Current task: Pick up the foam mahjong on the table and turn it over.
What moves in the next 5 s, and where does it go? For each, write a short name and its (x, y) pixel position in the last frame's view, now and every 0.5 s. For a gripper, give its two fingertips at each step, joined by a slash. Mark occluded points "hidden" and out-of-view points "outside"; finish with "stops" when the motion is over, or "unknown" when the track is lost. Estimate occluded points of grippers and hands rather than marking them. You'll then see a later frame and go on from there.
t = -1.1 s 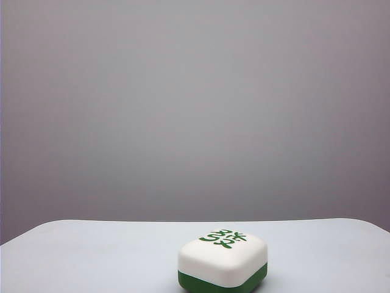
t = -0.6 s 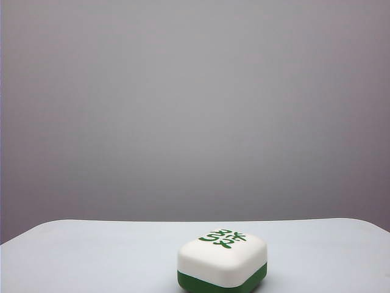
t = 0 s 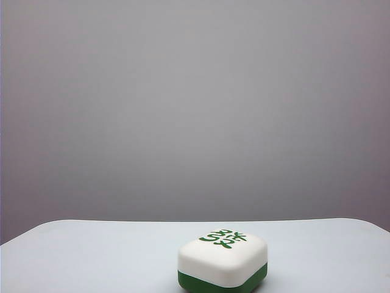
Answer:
green and white foam mahjong tile: (222, 261) (222, 261) (222, 261) (220, 261) (224, 257) (275, 235) (348, 209) (319, 236) (304, 253) (301, 258) (301, 258)
robot's left gripper: outside (8, 77)/(8, 77) (8, 96)/(8, 96) (21, 93)/(22, 93) (23, 91)/(24, 91) (23, 91)/(24, 91) (28, 85)/(29, 85) (30, 84)/(31, 83) (36, 80)/(36, 80) (7, 92)/(8, 93) outside
robot's right gripper: outside (317, 149)/(324, 152) (242, 198)/(279, 224) (229, 219)/(274, 255) (226, 243)/(231, 248) (273, 210)/(276, 211) (336, 189)/(339, 187) (275, 229)/(286, 225) (222, 204)/(245, 207) (300, 166)/(304, 166) (336, 105)/(340, 106)

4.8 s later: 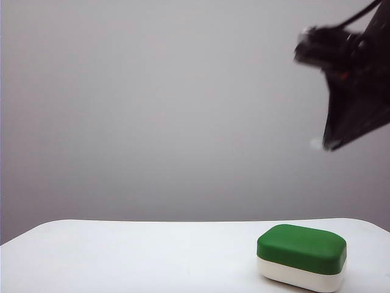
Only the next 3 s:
robot's right gripper: (323, 142)/(326, 143) outside outside outside outside outside outside

